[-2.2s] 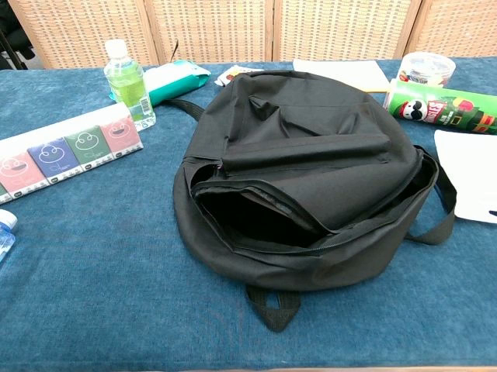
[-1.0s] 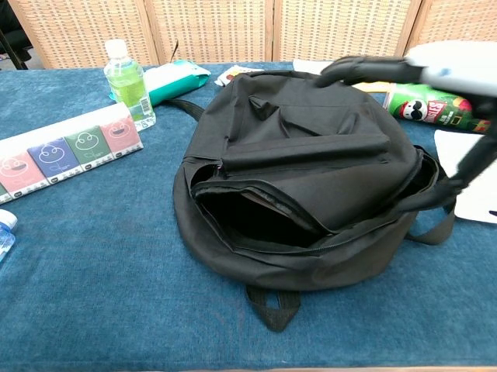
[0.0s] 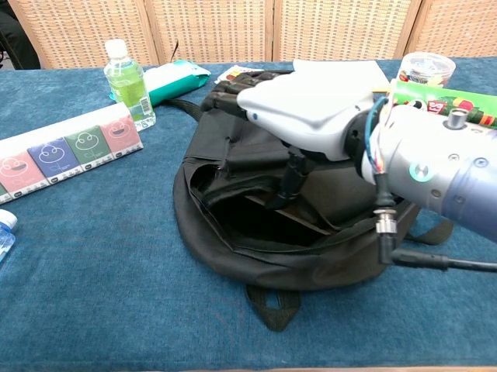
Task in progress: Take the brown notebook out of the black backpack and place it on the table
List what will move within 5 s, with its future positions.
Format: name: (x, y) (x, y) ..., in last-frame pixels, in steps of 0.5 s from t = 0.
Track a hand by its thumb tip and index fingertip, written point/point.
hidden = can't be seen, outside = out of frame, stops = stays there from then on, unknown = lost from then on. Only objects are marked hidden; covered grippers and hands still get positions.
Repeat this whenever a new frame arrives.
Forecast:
brown spiral notebook: (309, 178) (309, 178) (309, 178) (309, 178) (309, 178) (309, 178) (309, 178) (309, 178) (310, 178) (312, 172) (312, 162)
black backpack: (301, 183) (301, 182) (300, 168) (298, 162) (297, 164) (297, 162) (297, 160) (297, 161) (298, 160) (301, 158) (301, 156)
left robot hand: outside outside outside (47, 208)/(103, 73) (156, 211)/(216, 101) (236, 217)/(288, 133) (270, 228)/(318, 154) (279, 233)/(325, 163) (294, 240)/(338, 174) (306, 228)/(343, 179) (309, 209)/(341, 177)
right robot hand: (266, 205)/(203, 109) (311, 175)/(269, 116) (290, 78)/(281, 37) (283, 61)/(276, 20) (277, 65)/(269, 24) (278, 60)/(273, 20) (280, 54)/(276, 14) (279, 58)/(272, 17) (284, 57)/(278, 15) (291, 53)/(287, 11) (293, 48)/(291, 7)

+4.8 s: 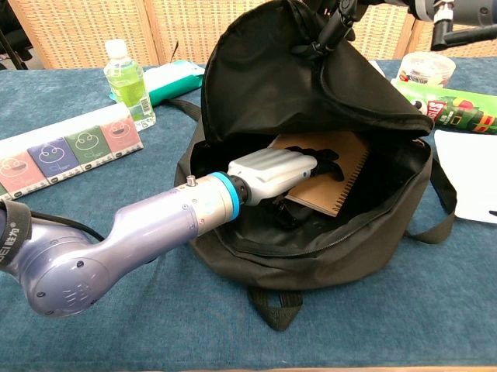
brown spiral notebook: (312, 164) (311, 157) (309, 150) (308, 146) (305, 147) (290, 140) (262, 124) (221, 87) (109, 82) (33, 147) (73, 146)
black backpack: (301, 157) (301, 154) (301, 153) (303, 150) (303, 149) (306, 151) (307, 152) (308, 153) (308, 162) (308, 167) (308, 168)
left robot hand: (309, 212)/(342, 180) (310, 203)/(339, 173) (309, 190)/(335, 166) (304, 175)/(317, 167) (298, 158)/(310, 150) (293, 132)/(305, 124) (253, 76)/(264, 59) (168, 0)/(185, 0) outside outside outside
right robot hand: (293, 50)/(290, 9) (294, 45)/(292, 5) (294, 41)/(294, 2) (302, 29)/(303, 0) (307, 24)/(309, 0) (320, 26)/(320, 0) (324, 21)/(325, 0) (335, 36)/(334, 0) (340, 67)/(339, 29) (338, 88)/(337, 48) (335, 95)/(334, 54)

